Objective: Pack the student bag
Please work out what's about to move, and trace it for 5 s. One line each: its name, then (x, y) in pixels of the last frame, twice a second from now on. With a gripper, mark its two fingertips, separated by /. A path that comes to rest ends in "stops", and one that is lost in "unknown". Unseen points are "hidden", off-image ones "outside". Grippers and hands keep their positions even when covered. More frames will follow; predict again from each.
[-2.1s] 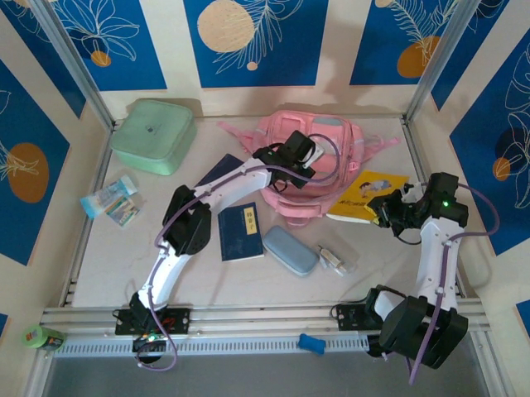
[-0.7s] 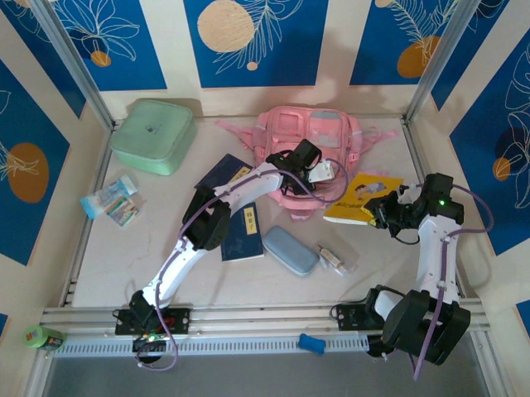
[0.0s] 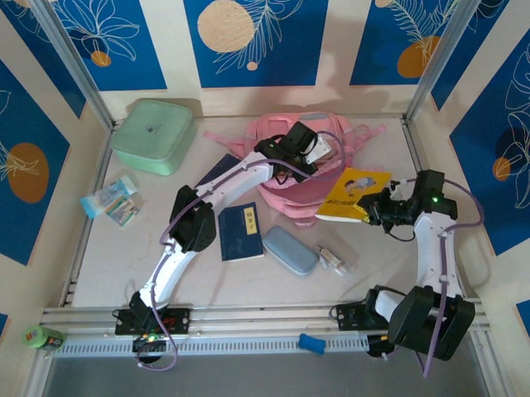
yellow picture book: (354, 195) (324, 190) (314, 180) (305, 170) (302, 164) (302, 160) hidden hidden hidden hidden hidden
robot's left gripper: (307, 165)/(307, 165) (307, 152)/(307, 152) (304, 143)/(304, 143) (302, 143)/(302, 143) (302, 143)/(302, 144) (301, 146)/(302, 147) (291, 154)/(303, 161) (216, 213)/(234, 213) (200, 244)/(215, 239) (203, 246)/(218, 241) (211, 245)/(223, 240)
robot's right gripper: (355, 207)/(356, 210) (327, 200)/(328, 203) (306, 168)/(309, 173) (312, 183)/(318, 189) (312, 187)/(312, 187) (319, 180)/(322, 182) (322, 197)/(333, 204) (284, 238)/(298, 241) (249, 247)/(265, 248) (257, 239)/(277, 241) (246, 241)/(268, 243)

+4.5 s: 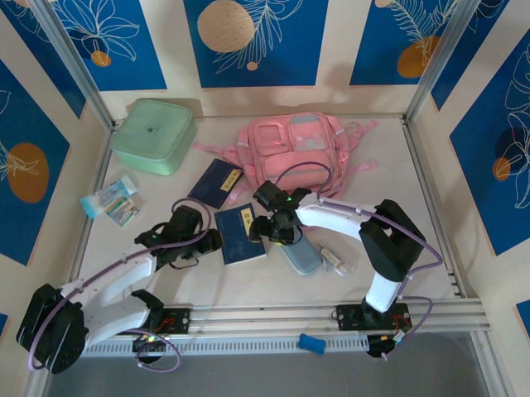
dark blue notebook with yellow label: (240, 234) (238, 235) (236, 235) (234, 232) (233, 223) (232, 215) (232, 204) (234, 195) (241, 191) (257, 188) (283, 188)
robot's left gripper: (203, 246)/(218, 241) (211, 245)/(223, 239) (216, 249)/(224, 245) (215, 250)/(223, 246) (214, 250)/(222, 247) (204, 237)/(216, 230) (216, 216)/(223, 207) (225, 204)/(226, 203) (235, 195)/(235, 194) (239, 195)/(239, 194) (242, 196)/(244, 195)
robot's right gripper: (257, 240)/(277, 241) (247, 241)/(269, 243) (241, 241)/(259, 242) (240, 243)/(254, 245) (244, 245)/(249, 245) (241, 235)/(242, 235) (249, 211)/(250, 212) (253, 214)/(254, 215) (255, 202)/(266, 213) (265, 201)/(268, 206) (271, 208)/(272, 209)

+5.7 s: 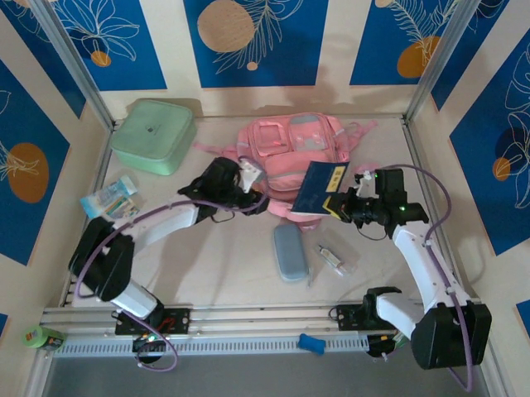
dark blue notebook with yellow label: (320, 189) (336, 194) (349, 198) (351, 199) (348, 202) (327, 192) (313, 175) (312, 174) (312, 174) hidden hidden
robot's left gripper: (259, 195)/(268, 201) (280, 180)/(291, 194) (293, 179)/(301, 195) (297, 182)/(299, 184) (299, 161)/(299, 162) (301, 141)/(301, 141) (301, 141)/(301, 141) (301, 141)/(301, 141) (301, 142)/(301, 143) (299, 152)/(302, 155) (253, 168)/(269, 173)
robot's right gripper: (326, 205)/(327, 206) (343, 212)/(344, 214) (350, 212)/(350, 213) (350, 212)/(351, 213) (355, 216)/(356, 218) (326, 207)/(327, 208) (323, 180)/(328, 189) (323, 207)/(325, 209) (329, 190)/(329, 190) (328, 193)/(331, 195) (293, 212)/(302, 214)

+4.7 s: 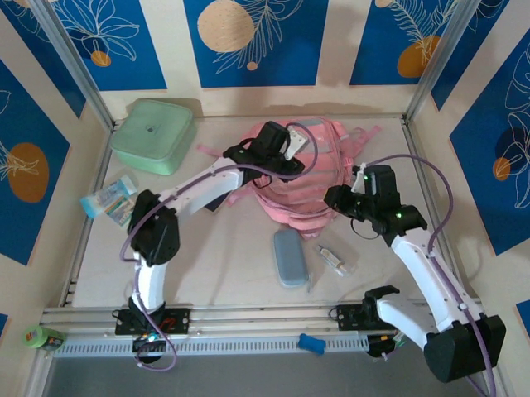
navy notebook with yellow label: (214, 186) (214, 186) (214, 186) (214, 186) (206, 222) (210, 231) (211, 232) (211, 232) (218, 232) stops
robot's left gripper: (291, 160)/(300, 167) (219, 176)/(236, 177) (195, 174)/(213, 172) (197, 179)/(214, 177) (183, 220)/(203, 215) (175, 231)/(197, 222) (194, 247)/(214, 240) (178, 246)/(199, 238) (200, 249)/(219, 244) (193, 249)/(210, 244) (199, 248)/(213, 244)
robot's right gripper: (327, 196)/(332, 198) (272, 218)/(282, 219) (255, 222)/(267, 222) (261, 221)/(273, 222) (262, 220)/(273, 221) (254, 228)/(266, 229) (245, 226)/(257, 228) (235, 233)/(247, 234) (234, 230)/(247, 232) (236, 235)/(248, 236) (229, 234)/(241, 235)

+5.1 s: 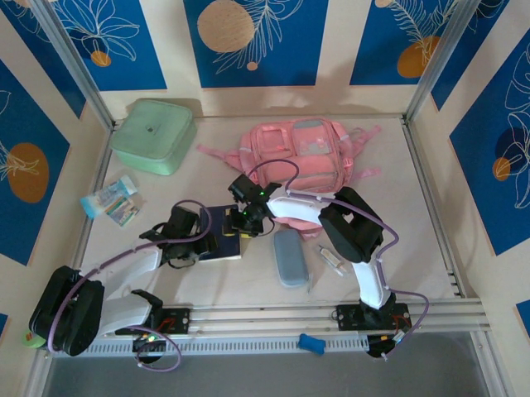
navy notebook with yellow label: (219, 232) (217, 232) (216, 232) (218, 231) (233, 222) (248, 214) (253, 209) (252, 206) (251, 202) (253, 199) (256, 197)
robot's left gripper: (199, 249)/(212, 244) (197, 250)/(210, 245) (197, 250)/(210, 246) (198, 250)/(211, 245) (191, 234)/(209, 228) (203, 219)/(219, 215) (230, 214)/(241, 211) (239, 209)/(245, 207) (241, 208)/(242, 208) (248, 203)/(249, 202) (247, 200)/(248, 200)
robot's right gripper: (229, 234)/(241, 235) (224, 228)/(233, 229) (224, 228)/(231, 229) (228, 231)/(231, 231) (233, 225)/(233, 225) (259, 215)/(259, 215) (269, 209)/(269, 209) (271, 207)/(271, 207) (270, 208)/(272, 209) (269, 208)/(278, 218) (269, 206)/(274, 212)

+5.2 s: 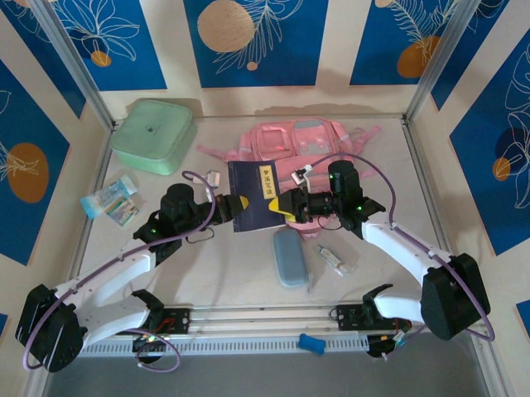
pink backpack: (298, 173) (298, 173) (298, 173) (298, 173) (298, 172) (290, 171) (268, 174) (254, 179) stops
yellow picture book: hidden hidden hidden hidden hidden hidden (274, 169) (258, 176) (258, 176) hidden hidden
dark blue notebook with yellow label: hidden hidden hidden hidden hidden hidden (282, 168) (266, 175) (266, 175) hidden hidden
navy notebook with yellow label: (257, 196) (263, 193) (304, 188) (345, 189) (351, 195) (347, 193) (330, 190) (287, 185) (263, 177) (262, 176) (262, 173)
light blue pencil case: (291, 258) (291, 258) (291, 258) (291, 258) (291, 258) (289, 259) (287, 266) (288, 275) stops
robot's left gripper: (246, 202)/(247, 201) (247, 201)/(249, 200) (246, 187)/(260, 192) (285, 177)/(296, 193) (297, 178)/(306, 194) (298, 181)/(298, 182) (261, 139)/(262, 139) (247, 147)/(248, 148) stops
robot's right gripper: (270, 207)/(274, 212) (275, 209)/(275, 209) (315, 198)/(315, 198) (352, 204)/(353, 205) (355, 208)/(356, 208) (353, 209)/(353, 210) (340, 201)/(341, 202) (290, 208)/(290, 209) (284, 181)/(292, 188) (266, 210)/(267, 211) (288, 188)/(289, 188)

